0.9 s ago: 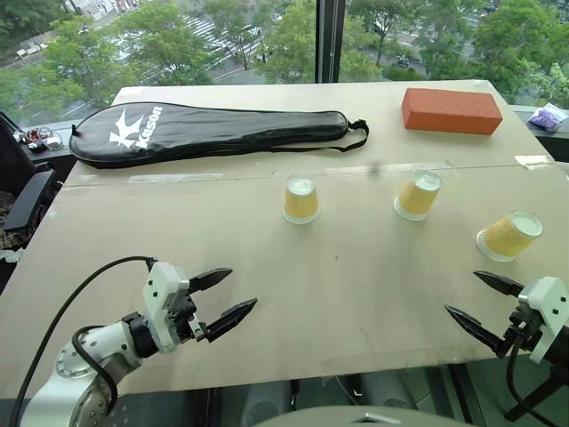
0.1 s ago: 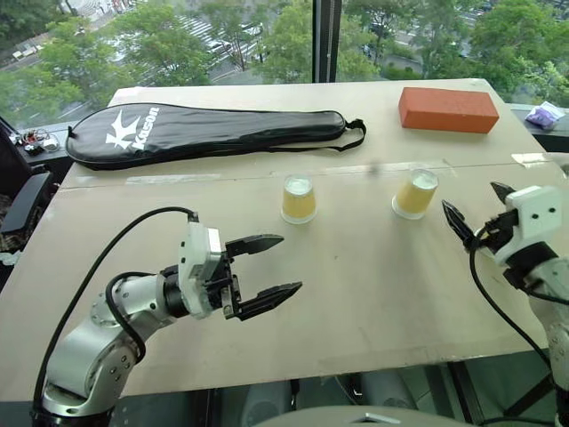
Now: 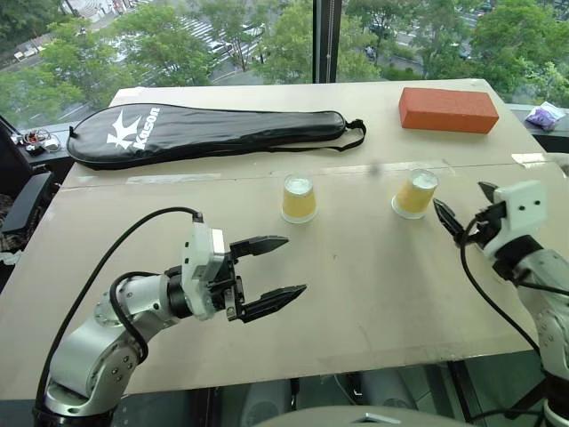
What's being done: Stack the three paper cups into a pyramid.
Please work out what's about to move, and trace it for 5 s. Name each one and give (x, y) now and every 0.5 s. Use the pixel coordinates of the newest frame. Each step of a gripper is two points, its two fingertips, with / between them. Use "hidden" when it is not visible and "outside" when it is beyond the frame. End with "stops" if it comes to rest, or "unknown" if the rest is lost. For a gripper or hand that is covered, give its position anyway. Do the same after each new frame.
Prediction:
yellow paper cup: (417, 195) (421, 193) (394, 215) (374, 227) (370, 228) (371, 228) (374, 228) stops
yellow paper cup: (300, 199) (300, 199) (300, 199) (300, 199) (300, 199) (306, 204) (319, 217) (332, 230) (334, 235) (334, 239) (334, 240)
left gripper: (289, 239)/(308, 286) (282, 247)/(301, 290) (263, 259)/(285, 299) (246, 262)/(268, 302) (255, 222)/(280, 251) (287, 196)/(310, 216) (308, 208)/(327, 228) (328, 220)/(343, 239) (325, 230)/(337, 257) (313, 242)/(322, 282) (315, 240)/(325, 288)
right gripper: (433, 199)/(477, 182) (414, 186)/(445, 177) (378, 212)/(406, 196) (356, 231)/(381, 204) (370, 237)/(395, 203) (385, 246)/(414, 208) (391, 258)/(421, 221) (396, 271)/(429, 233) (412, 267)/(447, 236) (436, 254)/(476, 233) (459, 233)/(493, 219)

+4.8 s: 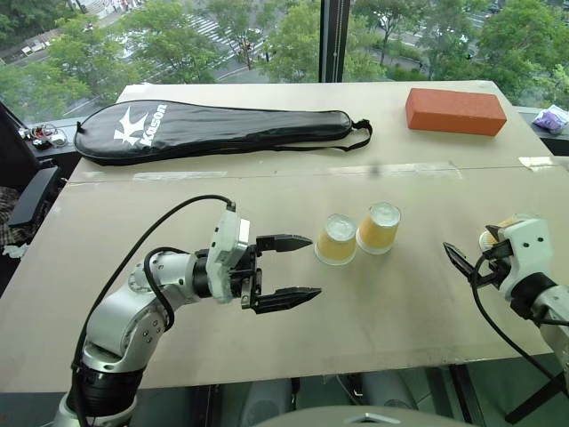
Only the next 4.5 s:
yellow paper cup: (509, 236) (509, 236) (509, 236) (509, 236) (502, 205) (450, 186) (372, 197) (363, 202) (367, 203) (370, 203)
left gripper: (313, 242)/(322, 290) (319, 238)/(330, 286) (325, 234)/(338, 282) (325, 237)/(337, 287) (319, 224)/(335, 272) (299, 229)/(317, 270) (270, 253)/(289, 290) (264, 257)/(283, 295) (264, 256)/(283, 295) (262, 250)/(282, 288)
right gripper: (443, 243)/(485, 226) (482, 219)/(506, 210) (522, 195)/(528, 193) (503, 217)/(531, 211) (492, 194)/(523, 185) (438, 184)/(468, 163) (360, 203)/(387, 167) (353, 212)/(375, 170) (359, 218)/(380, 172) (372, 222)/(390, 174)

